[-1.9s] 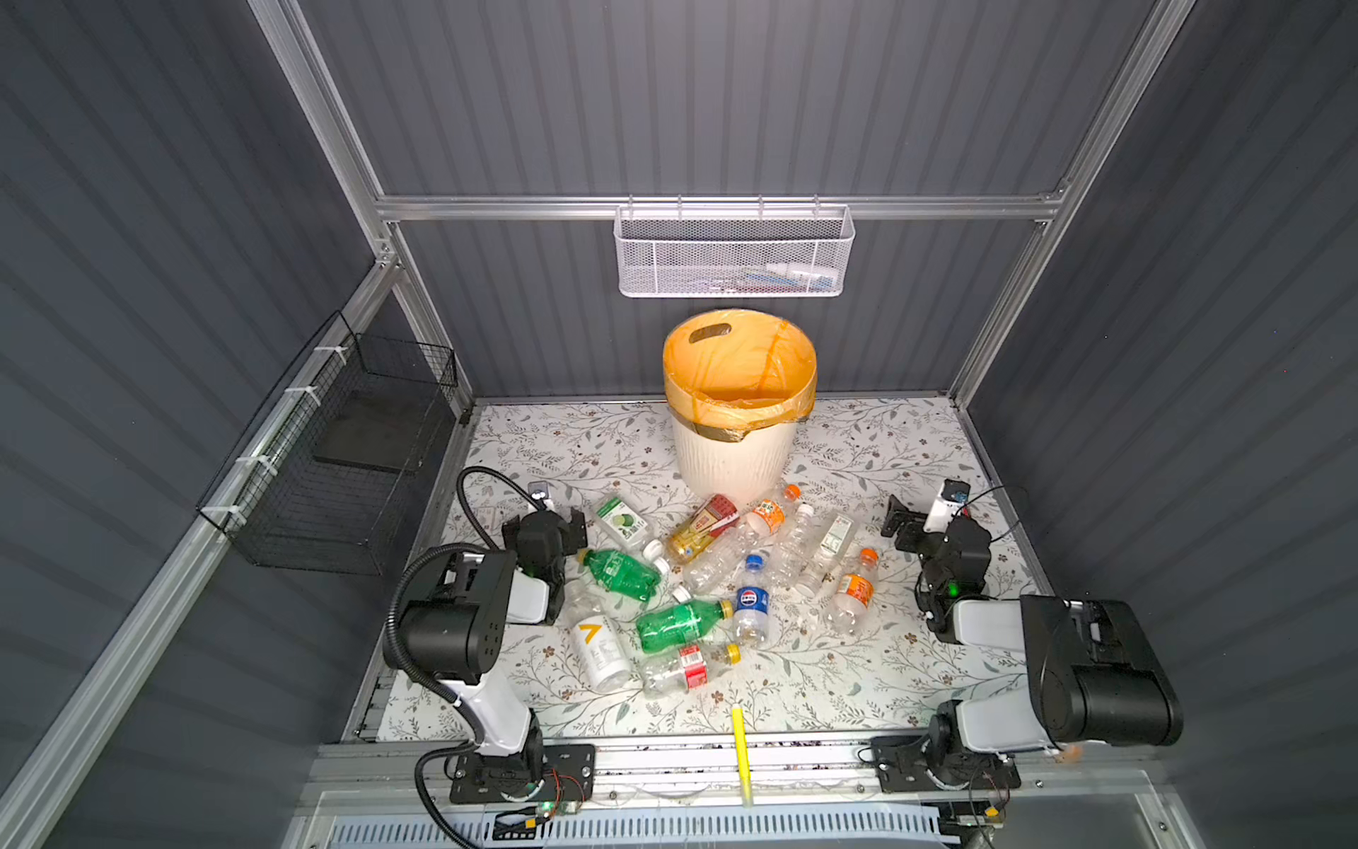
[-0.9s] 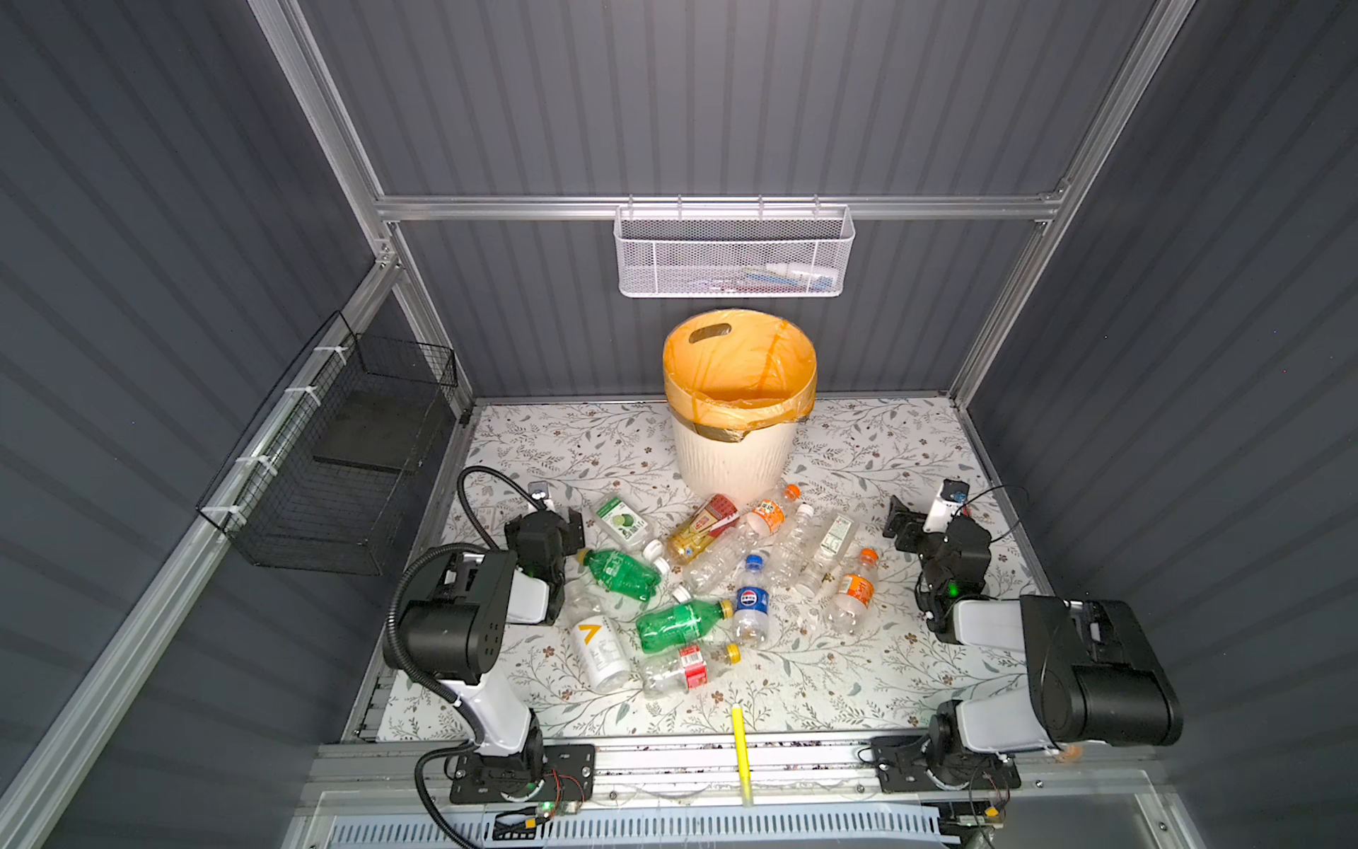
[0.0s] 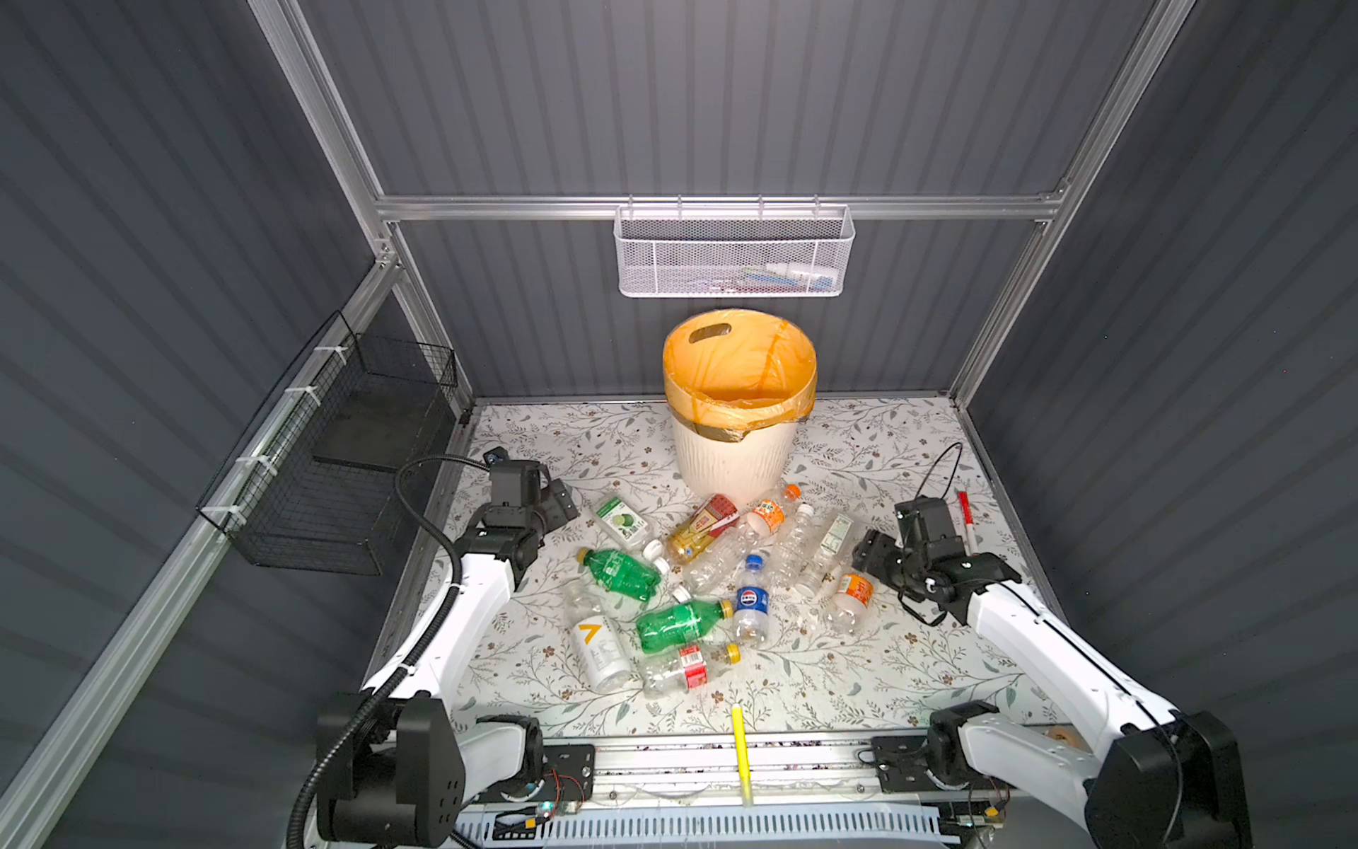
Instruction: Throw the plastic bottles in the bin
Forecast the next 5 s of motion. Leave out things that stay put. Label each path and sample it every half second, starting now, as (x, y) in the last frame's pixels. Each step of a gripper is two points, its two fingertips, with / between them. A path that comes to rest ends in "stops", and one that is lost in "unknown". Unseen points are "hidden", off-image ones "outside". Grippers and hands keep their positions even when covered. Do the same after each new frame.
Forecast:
clear bottle with orange label and cap: (853, 592) (856, 594) (874, 594) (900, 604) (831, 366) hidden hidden hidden hidden hidden hidden
bottle with white and yellow label: (596, 637) (596, 637) (596, 637) (596, 637) (596, 637) (596, 637) (596, 637) (596, 637) (597, 636) (606, 560) (639, 263)
robot's left gripper: (514, 512)/(558, 490) (528, 526)/(571, 505) (534, 532)/(575, 511) (541, 532)/(580, 510) (542, 541)/(581, 518) (525, 535)/(571, 507) (548, 589)/(592, 560) (569, 639)/(607, 609) (585, 653)/(615, 628) (589, 637)/(613, 617) (633, 253)/(676, 228)
robot's right gripper: (856, 548)/(891, 566) (842, 582)/(874, 602) (858, 580)/(881, 600) (890, 595)/(912, 619) (845, 351)/(873, 383) (887, 286)/(912, 329) (873, 425)/(906, 461) (877, 452)/(911, 487) (877, 468)/(910, 504) stops

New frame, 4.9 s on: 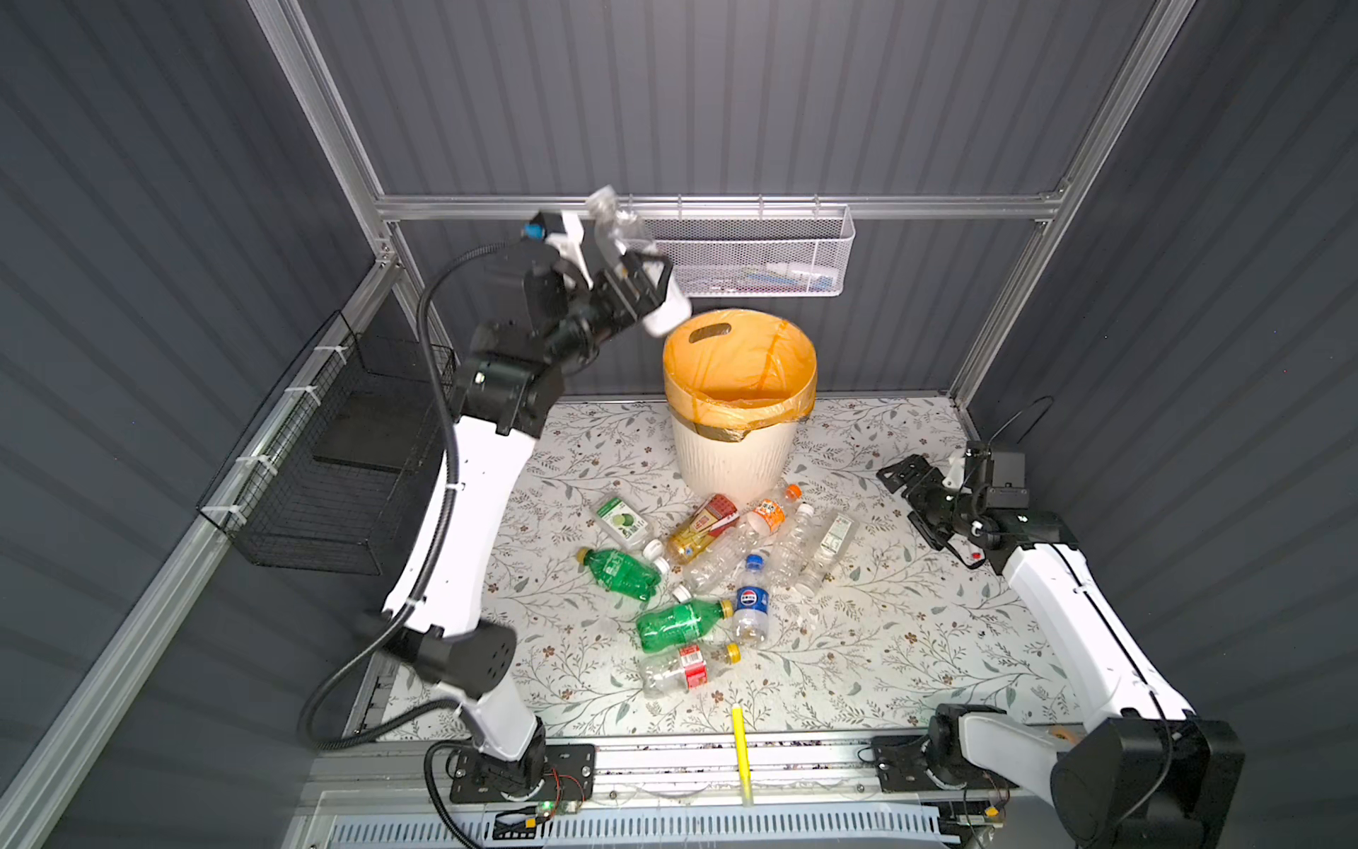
clear bottle with pale label and green neck: (828, 548) (828, 548) (828, 548) (829, 546) (833, 549) (850, 561) (878, 582) (847, 365) (717, 378) hidden hidden
robot's left gripper: (620, 305)/(662, 278) (636, 305)/(676, 284) (544, 417)/(584, 392) (552, 494)/(591, 468) (554, 503)/(592, 478) (555, 507)/(593, 481) (558, 516)/(596, 490) (561, 530)/(601, 507) (566, 510)/(616, 511) (657, 571)/(696, 606) (692, 622)/(721, 664)
robot's right gripper: (880, 474)/(909, 511) (877, 482)/(905, 520) (843, 505)/(879, 536) (828, 536)/(861, 561) (820, 530)/(850, 552) (832, 538)/(854, 556) (879, 556)/(901, 576) (838, 347)/(866, 374) (864, 305)/(891, 345) (889, 446)/(925, 482) (898, 473)/(935, 507)

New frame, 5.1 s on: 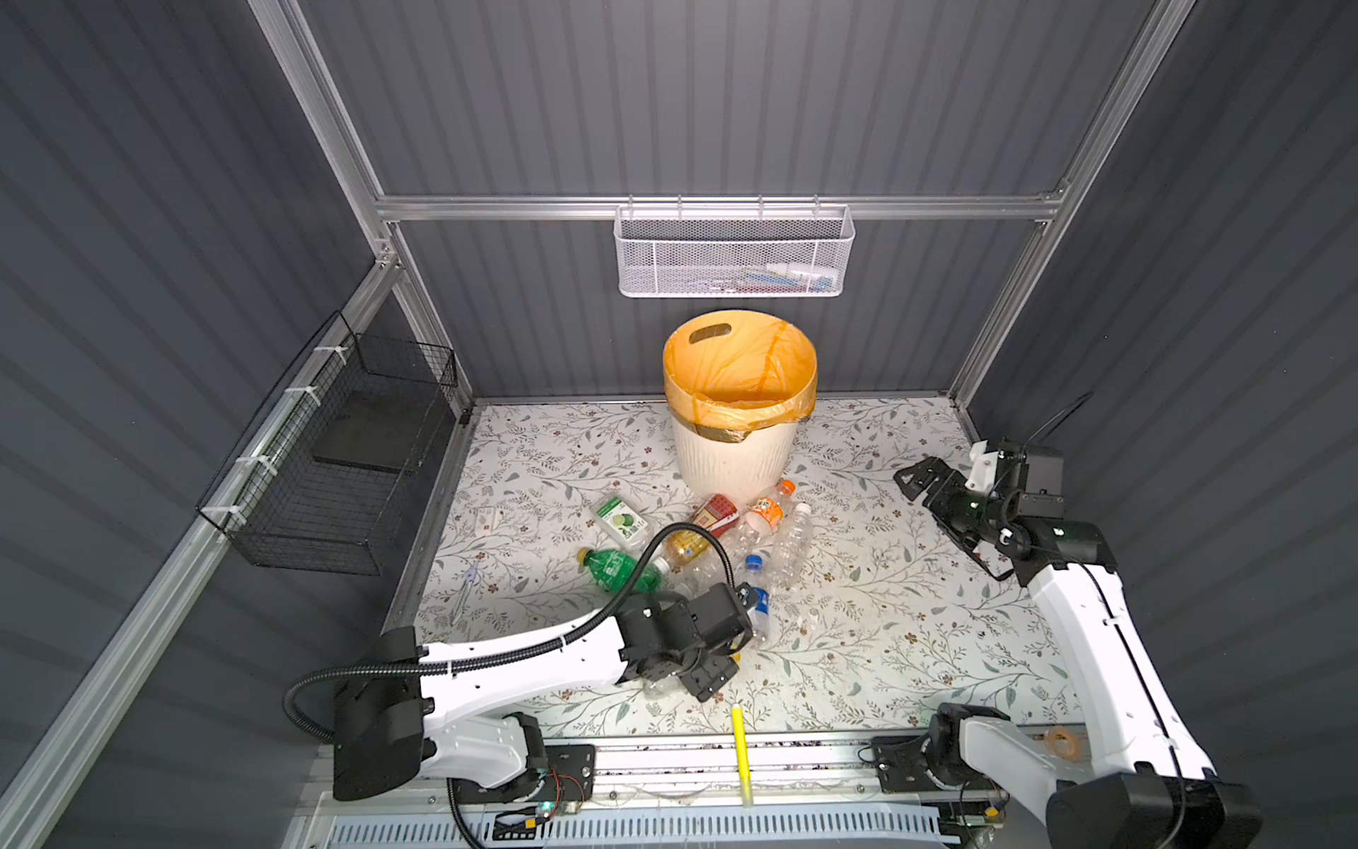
clear bottle with red label and yellow cap: (687, 666) hidden hidden (745, 603) hidden hidden hidden hidden hidden hidden hidden
plain clear bottle with white cap: (789, 545) (789, 545) (789, 545) (789, 545) (789, 545) (789, 545) (789, 545) (789, 545) (803, 564) (837, 585) (773, 418)
robot's left gripper: (693, 628)/(723, 668) (682, 650)/(713, 686) (680, 664)/(703, 689) (743, 500)/(777, 534) (654, 288)/(718, 314) (494, 395)/(564, 388) (541, 510)/(587, 490) (554, 527)/(597, 505) (560, 533)/(600, 511) stops
robot's right gripper: (897, 475)/(933, 510) (888, 486)/(921, 518) (886, 484)/(917, 517) (886, 485)/(917, 518) (887, 489)/(914, 522) (840, 511)/(879, 537) (786, 529)/(825, 550) (774, 526)/(806, 543) (788, 537)/(812, 550) (831, 561)/(855, 575) (819, 254)/(853, 290)

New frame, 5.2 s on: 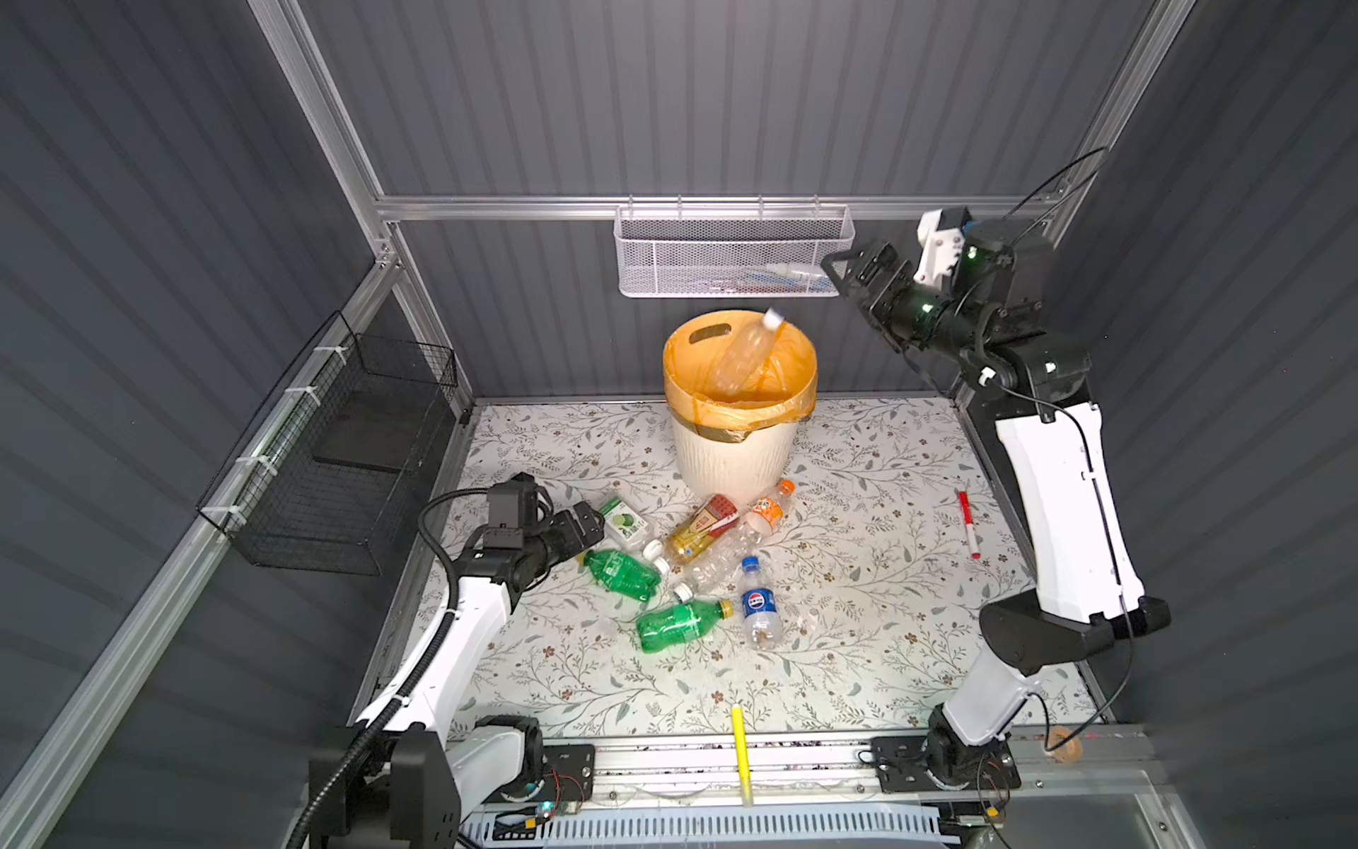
green bottle with yellow cap: (620, 571) (620, 571) (620, 571) (620, 571) (619, 573) (616, 580) (586, 596) (585, 597) (678, 317) (733, 387) (717, 390)
robot's left gripper: (558, 539)/(600, 517) (576, 546)/(612, 521) (596, 561)/(631, 534) (595, 591)/(626, 554) (598, 591)/(629, 552) (599, 581)/(625, 556) (562, 599)/(602, 575) (572, 595)/(601, 578) (617, 311)/(661, 293) (608, 292)/(645, 271) (539, 454)/(582, 432)
robot's right gripper: (819, 267)/(853, 303) (850, 437)/(891, 468) (843, 516)/(887, 543) (833, 511)/(875, 537) (828, 519)/(868, 546) (827, 517)/(865, 544) (827, 518)/(865, 545) (828, 522)/(866, 550) (828, 519)/(866, 548) (826, 516)/(863, 545) (780, 554)/(825, 564)

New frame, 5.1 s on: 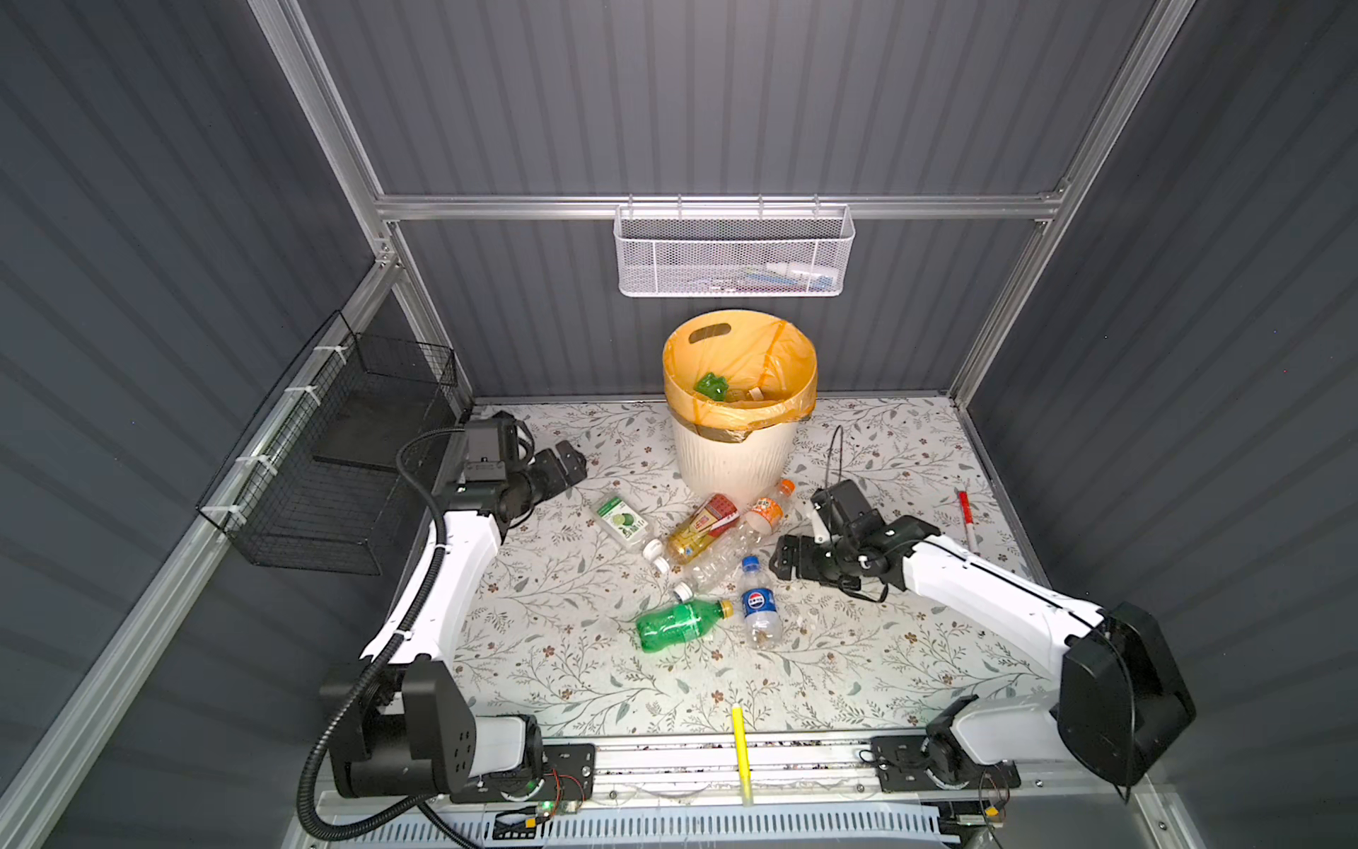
clear bottle with blue label and cap: (760, 603) (760, 603) (764, 604) (802, 604) (851, 603) (864, 615) (764, 340) (746, 388) (751, 394) stops
robot's left gripper: (538, 480)/(581, 456) (541, 502)/(583, 479) (546, 506)/(587, 484) (549, 509)/(589, 486) (559, 515)/(596, 492) (566, 528)/(602, 504) (568, 534)/(603, 509) (578, 533)/(609, 505) (602, 539)/(634, 506) (602, 534)/(635, 501) (607, 529)/(642, 499)
robot's right gripper: (772, 563)/(817, 571) (732, 594)/(776, 592) (742, 597)/(778, 595) (763, 596)/(788, 599) (839, 591)/(859, 606) (856, 601)/(875, 619) (824, 250)/(844, 289) (865, 358)/(891, 395) (856, 508)/(890, 544) (847, 520)/(880, 556) (840, 530)/(873, 565)

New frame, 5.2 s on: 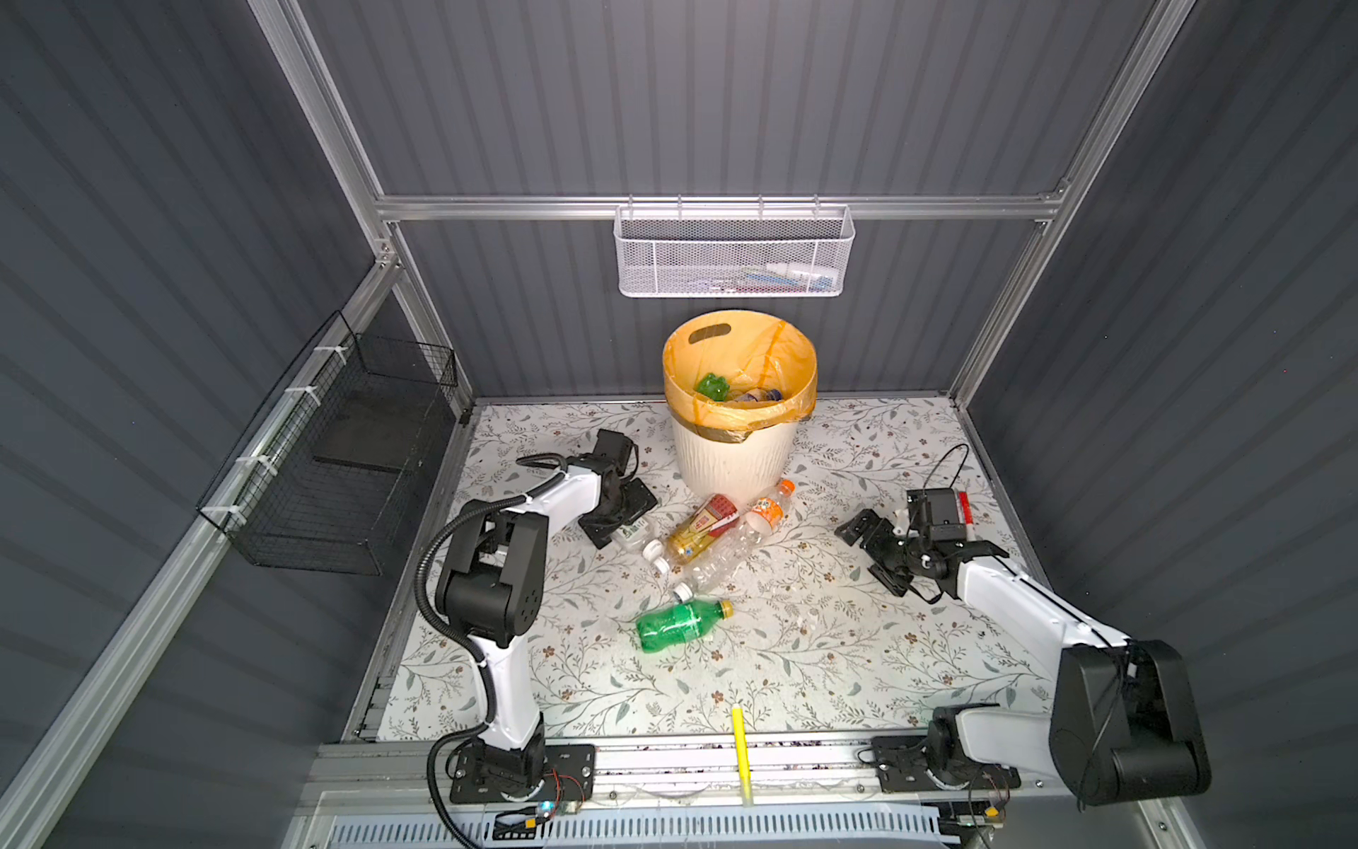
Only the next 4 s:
clear bottle with green and white label: (624, 522) (624, 524) (611, 454) (732, 391) hidden hidden hidden hidden hidden
robot's left gripper: (612, 531)/(646, 503) (613, 529)/(640, 509) (599, 454)/(626, 436) (641, 273)/(690, 257) (534, 395)/(578, 370) (550, 494)/(590, 469) (557, 518)/(597, 495) stops
robot's right gripper: (839, 530)/(871, 565) (839, 532)/(869, 567) (844, 533)/(874, 568) (851, 529)/(882, 564) (839, 543)/(874, 577) (779, 523)/(816, 551) (755, 492)/(786, 517) (751, 506)/(776, 526) (754, 506)/(773, 522)

